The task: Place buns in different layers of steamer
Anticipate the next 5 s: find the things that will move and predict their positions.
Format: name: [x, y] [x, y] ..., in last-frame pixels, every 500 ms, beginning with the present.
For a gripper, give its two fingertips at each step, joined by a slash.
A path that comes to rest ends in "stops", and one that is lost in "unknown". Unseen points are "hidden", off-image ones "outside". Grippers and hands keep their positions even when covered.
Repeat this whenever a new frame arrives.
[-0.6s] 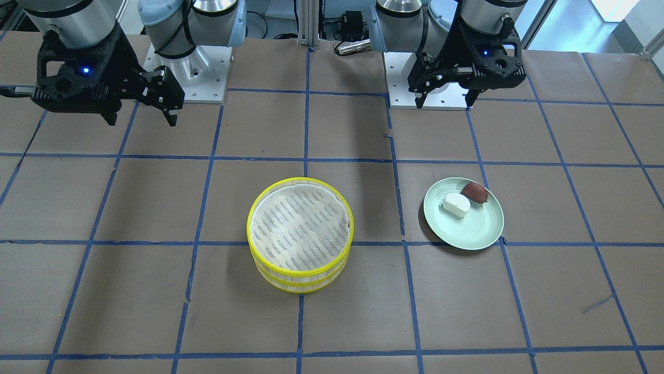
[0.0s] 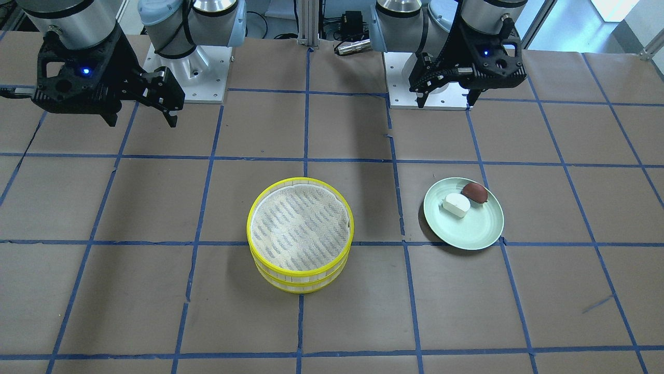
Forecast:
yellow-rimmed steamer layer: [300, 230] [300, 230] [300, 230] [300, 230] [295, 227] [288, 225] [228, 233] [175, 241] [172, 241] [168, 241] [204, 241]
white bun: [455, 205] [455, 205] [455, 205] [455, 205] hidden hidden hidden [423, 225] [383, 235] [342, 246] [328, 249]
robot's left gripper: [467, 103]/[422, 105] [471, 106]/[427, 108] [496, 143]/[456, 147] [490, 196]/[454, 200] [478, 200]/[444, 204] [466, 198]/[442, 200] [463, 207]/[457, 208] [417, 215]/[413, 216] [325, 232]/[322, 232] [315, 233]/[292, 236] [363, 239]/[322, 241]
robot's right gripper: [175, 122]/[120, 121] [211, 177]/[159, 177] [262, 222]/[217, 223] [265, 230]/[230, 230] [251, 231]/[247, 231] [237, 222]/[233, 222] [170, 233]/[165, 233] [119, 241]/[114, 242] [112, 241]/[107, 242] [113, 241]/[108, 241] [130, 239]/[125, 239]

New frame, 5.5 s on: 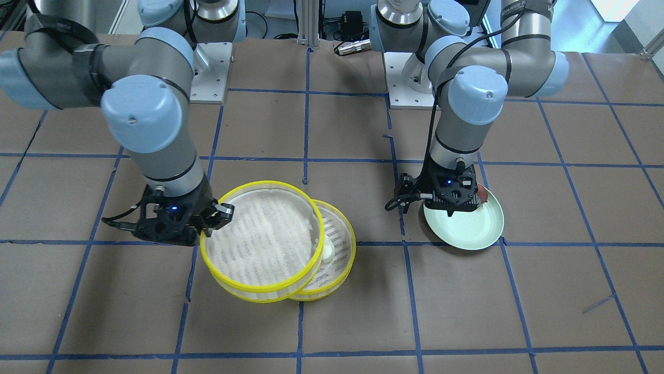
yellow-rimmed steamer layer: [261, 241] [286, 238] [308, 235] stops
brown bun: [475, 192] [475, 192] [475, 193] [480, 197] [485, 202] [476, 206] [441, 208] [397, 212] [349, 223] [320, 231] [327, 223]
robot's left gripper: [445, 214]/[405, 212] [478, 194]/[442, 191] [488, 190]/[455, 189] [484, 192]/[456, 192] [481, 200]/[475, 199] [485, 201]/[480, 201] [469, 203]/[464, 203] [397, 208]/[392, 208] [310, 216]/[306, 217] [321, 217]/[290, 221] [397, 212]/[355, 214]
robot's right gripper: [209, 229]/[204, 229] [253, 224]/[249, 223] [257, 225]/[253, 225] [255, 226]/[251, 225] [255, 226]/[251, 225] [260, 226]/[247, 224] [235, 218]/[199, 212] [186, 127]/[133, 123] [184, 111]/[130, 109] stops

